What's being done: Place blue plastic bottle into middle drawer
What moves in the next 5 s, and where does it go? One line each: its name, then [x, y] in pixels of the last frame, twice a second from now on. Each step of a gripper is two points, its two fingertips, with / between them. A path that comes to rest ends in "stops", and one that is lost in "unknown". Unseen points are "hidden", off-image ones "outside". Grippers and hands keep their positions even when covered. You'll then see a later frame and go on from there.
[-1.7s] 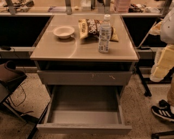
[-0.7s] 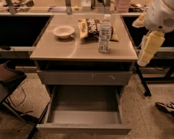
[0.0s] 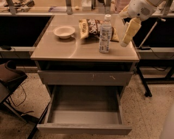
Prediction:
clear plastic water bottle: [105, 34] [105, 34] [105, 34] [105, 34] [105, 34] [105, 34] [105, 34] [105, 35] [105, 35] [104, 35] [110, 35]
robot gripper: [123, 45]/[119, 16] [122, 41]/[119, 10] [121, 38]/[119, 11] [118, 37]/[118, 15] [113, 37]/[114, 19] [110, 40]/[111, 22] [108, 43]/[108, 26] [105, 44]/[106, 29] [103, 43]/[105, 30] [101, 41]/[103, 32] [106, 41]/[109, 32]

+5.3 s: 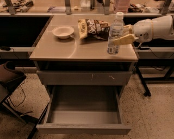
clear plastic water bottle: [116, 34] [125, 44] [129, 58] [126, 69] [117, 87] [110, 99] [108, 103] [104, 106] [100, 109] [98, 109] [98, 110]
robot gripper: [112, 42]/[116, 31] [120, 54]/[124, 40] [125, 68]/[129, 54] [122, 78]/[126, 65] [113, 94]/[117, 83] [106, 106]/[111, 96] [104, 109]/[109, 100] [99, 111]/[104, 103] [96, 114]/[100, 105] [94, 114]/[97, 105] [94, 114]/[98, 106]

